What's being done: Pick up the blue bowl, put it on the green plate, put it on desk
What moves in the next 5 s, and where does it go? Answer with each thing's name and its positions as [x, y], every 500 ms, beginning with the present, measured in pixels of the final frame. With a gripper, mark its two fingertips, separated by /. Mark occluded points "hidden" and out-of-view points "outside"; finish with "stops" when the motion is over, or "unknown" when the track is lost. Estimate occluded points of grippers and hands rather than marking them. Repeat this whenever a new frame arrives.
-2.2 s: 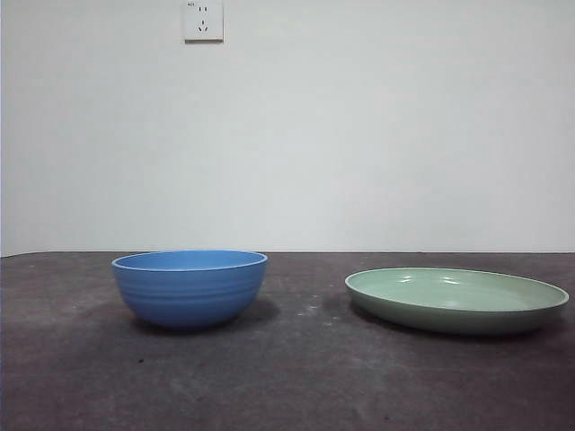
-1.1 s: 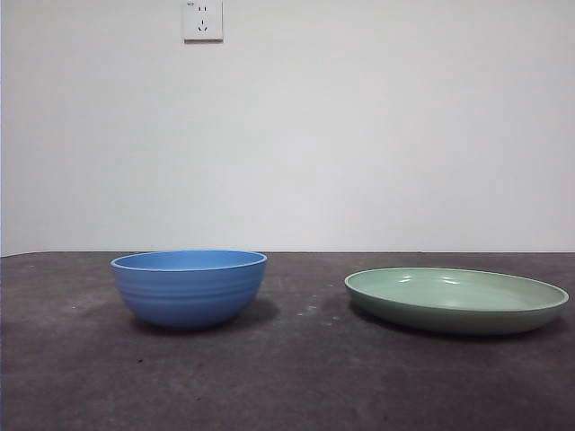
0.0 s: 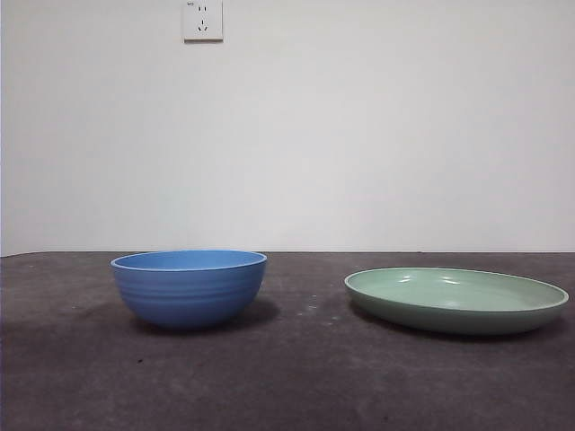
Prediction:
blue bowl: [189, 289] [189, 289] [189, 289] [189, 289] [189, 289] [189, 289] [189, 289] [189, 289] [188, 289] [183, 289] [194, 268]
left gripper: outside outside outside [10, 87]/[60, 39] [59, 136]/[124, 100] [87, 212]/[153, 195] [98, 264]/[164, 254] [106, 277]/[155, 270] [114, 278]/[140, 273] [116, 278]/[130, 275] [129, 253]/[141, 251]

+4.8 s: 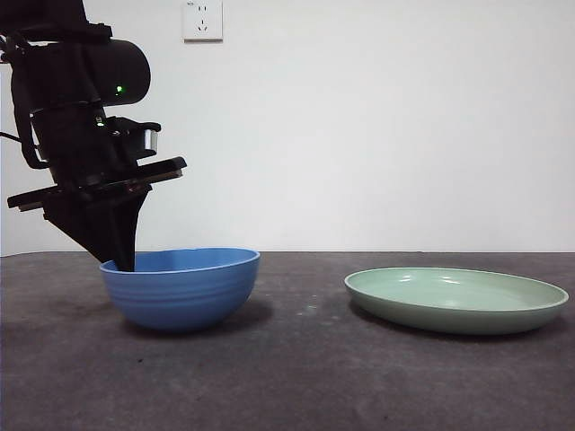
blue bowl: [180, 289] [225, 230] [296, 150] [376, 185] [431, 253] [439, 271] [447, 277] stops
left gripper: [116, 277]/[128, 275] [161, 218]/[172, 215] [233, 149]/[242, 145] [311, 184]/[320, 180] [366, 247]/[374, 243] [365, 265]/[383, 258] [344, 205]/[381, 190] [317, 101]/[357, 83] outside [140, 37]/[158, 0] [138, 46]/[157, 0]

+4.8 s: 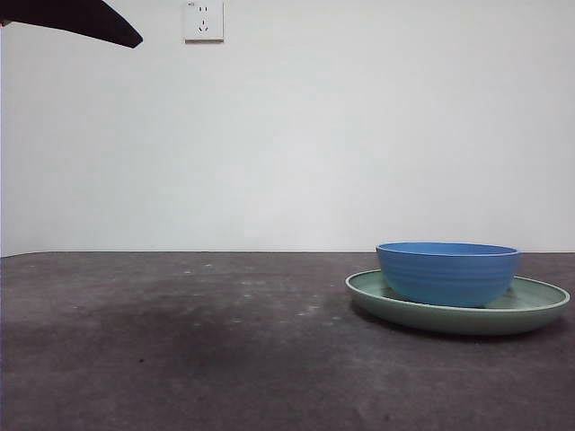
blue bowl: [447, 277] [447, 277] [447, 277] [447, 277] [450, 277] [406, 242] [360, 207] [283, 245] [261, 277] stops
green plate: [456, 301] [456, 301] [456, 301] [456, 301] [461, 304] [416, 268] [368, 234] [285, 277] [262, 307] stops
right gripper: outside outside [550, 231]/[573, 247] [539, 295]/[571, 307] [544, 301]/[553, 304] [499, 264]/[507, 268] [452, 228]/[459, 232] [377, 266]/[385, 270] [350, 291]/[372, 304] [362, 213]/[396, 232] [415, 63]/[449, 96]

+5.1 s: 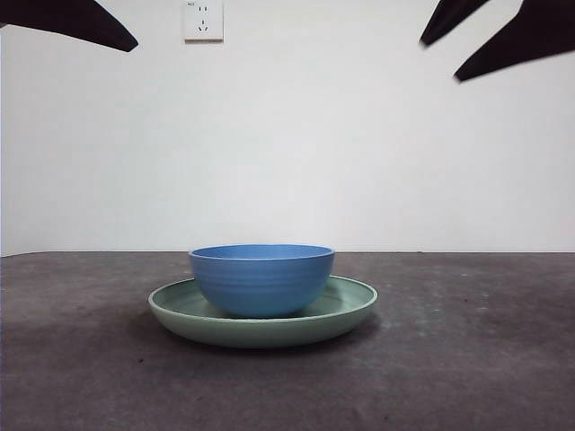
left gripper: [136, 48]/[155, 0] [136, 48]/[155, 0] [136, 48]/[155, 0] [142, 29]/[153, 5] [146, 19]/[151, 8] [142, 9]/[147, 3] outside outside outside outside outside
right gripper: [422, 44]/[456, 79] [493, 8]/[524, 64] [494, 9]/[524, 64] [500, 22]/[514, 48] [503, 30]/[509, 40] stops

